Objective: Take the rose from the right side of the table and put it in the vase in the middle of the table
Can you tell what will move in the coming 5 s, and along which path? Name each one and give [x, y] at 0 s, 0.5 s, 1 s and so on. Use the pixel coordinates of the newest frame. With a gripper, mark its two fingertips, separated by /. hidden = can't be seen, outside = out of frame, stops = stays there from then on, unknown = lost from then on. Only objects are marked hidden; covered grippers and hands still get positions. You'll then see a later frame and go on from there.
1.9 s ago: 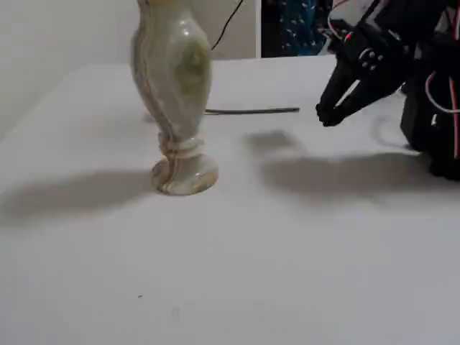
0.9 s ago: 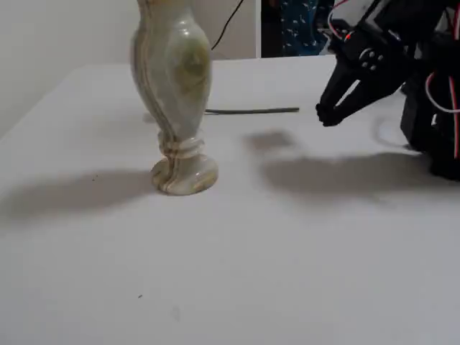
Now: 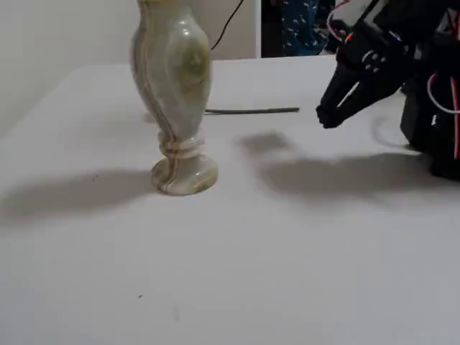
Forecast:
long-stemmed rose: [221, 111] [221, 111] [221, 111] [221, 111] [221, 111] [221, 111] [225, 112] [219, 87] [209, 24] hidden hidden
black robot gripper: [321, 121]/[325, 127] [286, 100]/[293, 112] [238, 64]/[253, 87] [197, 61]/[215, 82] [184, 103]/[206, 111] [182, 113]/[198, 114] [188, 115]/[196, 116] [185, 85]/[191, 88] [173, 10]/[180, 14] outside outside

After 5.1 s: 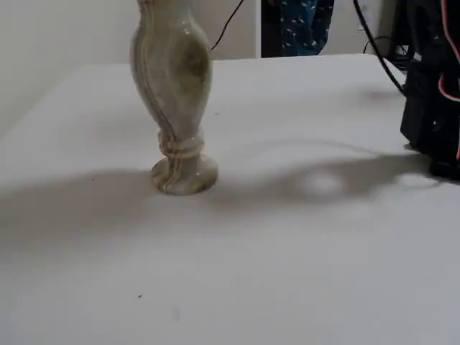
black robot gripper: outside outside outside outside outside outside outside outside outside [314, 73]/[317, 80] [314, 96]/[319, 103]

